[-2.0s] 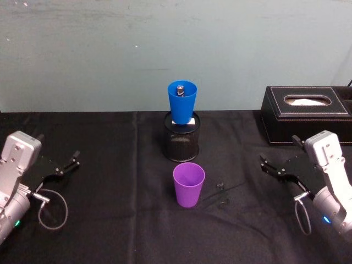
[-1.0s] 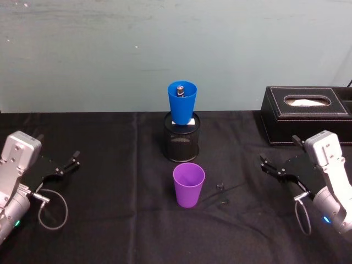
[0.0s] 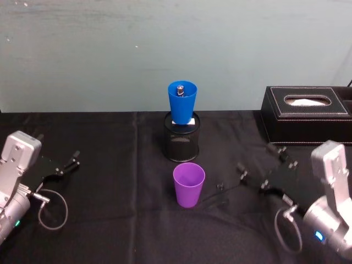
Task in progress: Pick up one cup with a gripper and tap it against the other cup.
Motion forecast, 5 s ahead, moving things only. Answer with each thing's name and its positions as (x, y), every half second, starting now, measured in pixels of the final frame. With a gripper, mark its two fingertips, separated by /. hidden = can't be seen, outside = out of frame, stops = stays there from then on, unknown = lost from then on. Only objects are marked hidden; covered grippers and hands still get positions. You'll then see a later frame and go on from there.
purple plastic cup: (189, 184) (189, 184) (189, 184) (189, 184) (189, 184) (189, 184) (188, 180) (190, 162) (190, 148) stops
robot's right gripper: (238, 168)/(267, 149) (203, 201)/(226, 176) (185, 192)/(207, 167) (174, 191)/(196, 167) (172, 188)/(194, 165) (172, 188)/(194, 165) (174, 185)/(192, 167) (175, 164)/(192, 147) (176, 145)/(194, 128) stops

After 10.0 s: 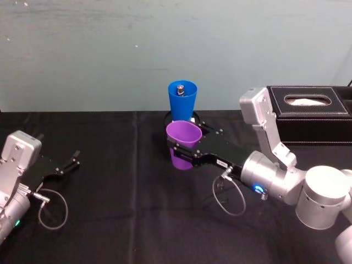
purple plastic cup: (183, 144) (185, 129) (185, 118) (184, 111) (183, 106) (185, 103) stops
robot's right gripper: (169, 142)/(187, 126) (171, 126)/(189, 112) (171, 114)/(189, 101) (171, 107)/(189, 94) (170, 102)/(189, 90) (172, 99)/(190, 88) stops

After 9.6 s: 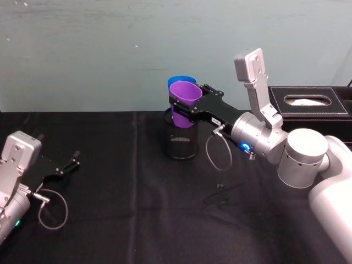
purple plastic cup: (185, 103) (181, 109) (177, 114) (176, 127) (185, 168) (192, 186) (194, 189) stops
robot's right gripper: (171, 98)/(190, 87) (171, 98)/(190, 87) (168, 101)/(186, 88) (159, 125)/(178, 109) (169, 169)/(189, 153) (179, 187)/(198, 172) (179, 188)/(200, 172) (177, 181)/(205, 159) (220, 145)/(254, 132) (256, 150)/(294, 144) (255, 150)/(293, 144)

